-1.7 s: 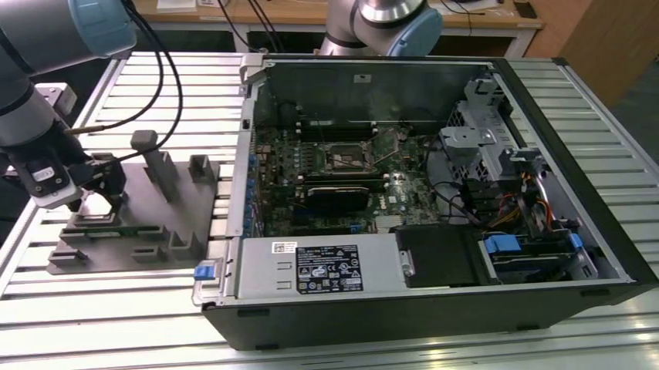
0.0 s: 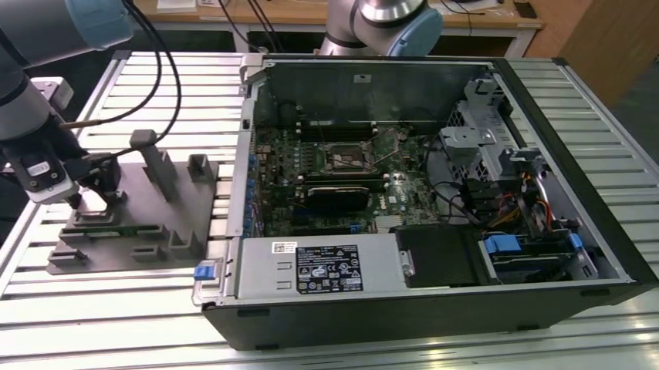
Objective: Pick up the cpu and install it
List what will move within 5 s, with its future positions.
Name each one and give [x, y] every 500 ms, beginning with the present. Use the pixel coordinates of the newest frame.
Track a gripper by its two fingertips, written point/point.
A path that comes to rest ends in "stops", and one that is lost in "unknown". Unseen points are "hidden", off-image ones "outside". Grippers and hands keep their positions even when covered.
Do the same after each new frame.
silver square CPU: [95, 202] [91, 199] [88, 196] [85, 192] [82, 190] [80, 188] [78, 186] [75, 184] [73, 181] [70, 178] [67, 175]
gripper: [121, 211]/[92, 213] [118, 207]/[89, 210] [116, 204]/[86, 206] [113, 201]/[83, 203] [111, 198]/[80, 200] [109, 196]/[78, 198] [107, 194]/[76, 196] [106, 193]/[75, 195] [105, 191]/[73, 193] [103, 189]/[71, 191] [100, 185]/[68, 188]

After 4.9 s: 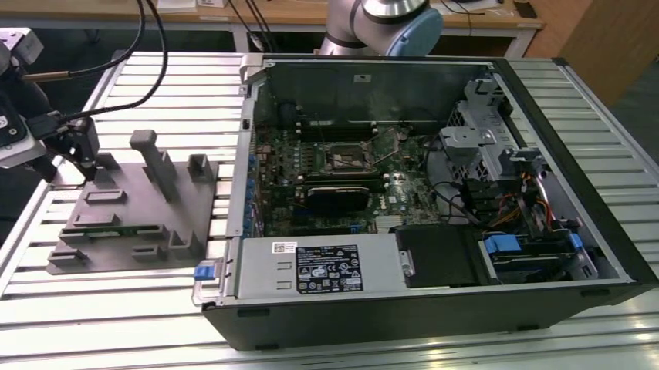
silver square CPU: [68, 176] [64, 171] [58, 165] [51, 158] [43, 149] [35, 140] [23, 124] [11, 108] [14, 104] [28, 103] [48, 104]
gripper: [101, 186]/[69, 188] [97, 181]/[64, 184] [92, 175]/[58, 178] [86, 169]/[52, 171] [80, 162]/[45, 164] [73, 152]/[36, 154] [62, 140]/[24, 142] [52, 127]/[12, 129] [52, 122]/[11, 124] [70, 120]/[30, 122] [90, 121]/[51, 123]

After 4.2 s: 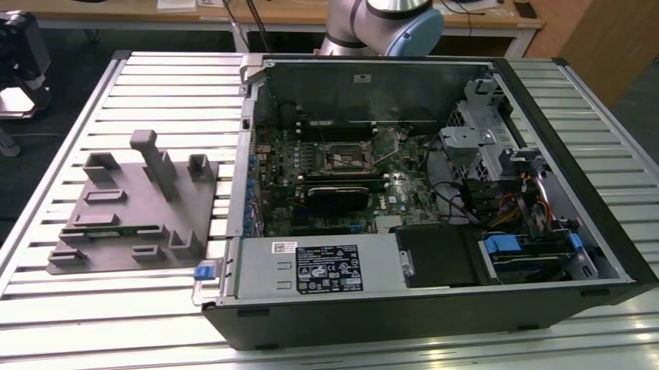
silver square CPU: [15, 103] [36, 103] [56, 104] [72, 105] [91, 104] [109, 104] [126, 102] [140, 102] [150, 103] [165, 103] [180, 102]
gripper: [58, 120]/[18, 122] [78, 120]/[38, 122] [97, 121]/[58, 123] [110, 121]/[71, 123] [129, 120]/[91, 122] [144, 119]/[107, 121] [158, 118]/[120, 120] [170, 118]/[134, 120] [180, 118]/[143, 120] [194, 118]/[157, 120] [211, 117]/[175, 119]

